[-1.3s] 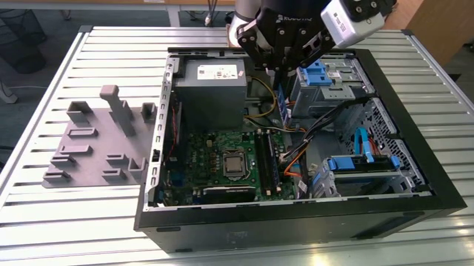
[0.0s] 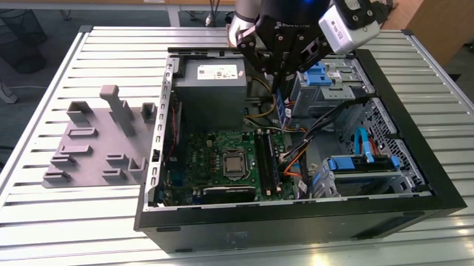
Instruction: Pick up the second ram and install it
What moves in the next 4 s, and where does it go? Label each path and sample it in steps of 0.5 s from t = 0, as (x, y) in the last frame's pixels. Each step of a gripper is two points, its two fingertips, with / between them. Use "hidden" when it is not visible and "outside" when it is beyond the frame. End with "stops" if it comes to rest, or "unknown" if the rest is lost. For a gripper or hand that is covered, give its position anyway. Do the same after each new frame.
blue RAM stick: (279, 95) (279, 99) (278, 103) (277, 107) (276, 112) (276, 116) stops
gripper: (276, 96)/(273, 96) (275, 99)/(273, 99) (274, 102)/(272, 102) (273, 106)/(271, 106) (272, 109)/(270, 109) (271, 112)/(269, 112) stops

